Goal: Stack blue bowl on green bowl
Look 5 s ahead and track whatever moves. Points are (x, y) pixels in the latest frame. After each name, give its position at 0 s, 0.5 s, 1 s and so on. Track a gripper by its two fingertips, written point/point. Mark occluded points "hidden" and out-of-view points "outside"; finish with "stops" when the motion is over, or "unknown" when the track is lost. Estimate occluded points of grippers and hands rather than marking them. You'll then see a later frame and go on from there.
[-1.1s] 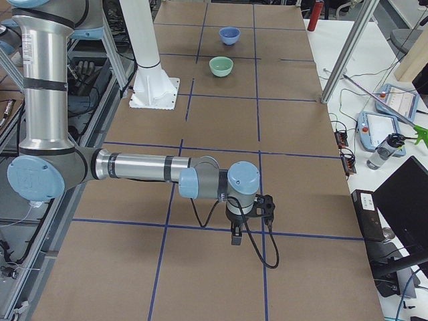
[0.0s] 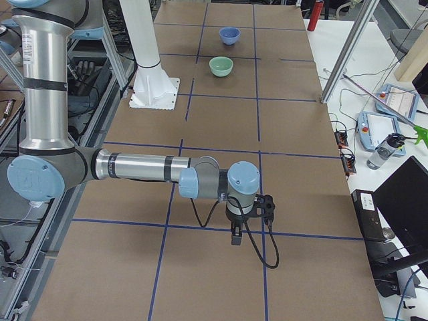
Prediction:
blue bowl: (229, 35) (229, 35) (229, 35) (229, 36) (229, 35) (229, 34) (227, 38) (223, 53) (223, 60) stops
left gripper: outside outside (228, 30)/(228, 27) (228, 30)/(228, 28) (227, 29)/(227, 28) (227, 27)/(227, 26) (225, 31)/(225, 29) (220, 45)/(220, 44) (219, 52)/(219, 51) stops

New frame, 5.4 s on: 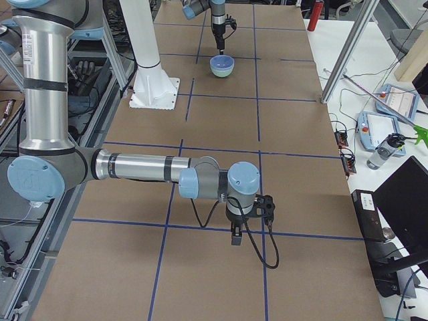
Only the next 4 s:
left gripper: (222, 56)/(221, 53) (226, 44)/(226, 41) outside outside outside outside outside outside outside

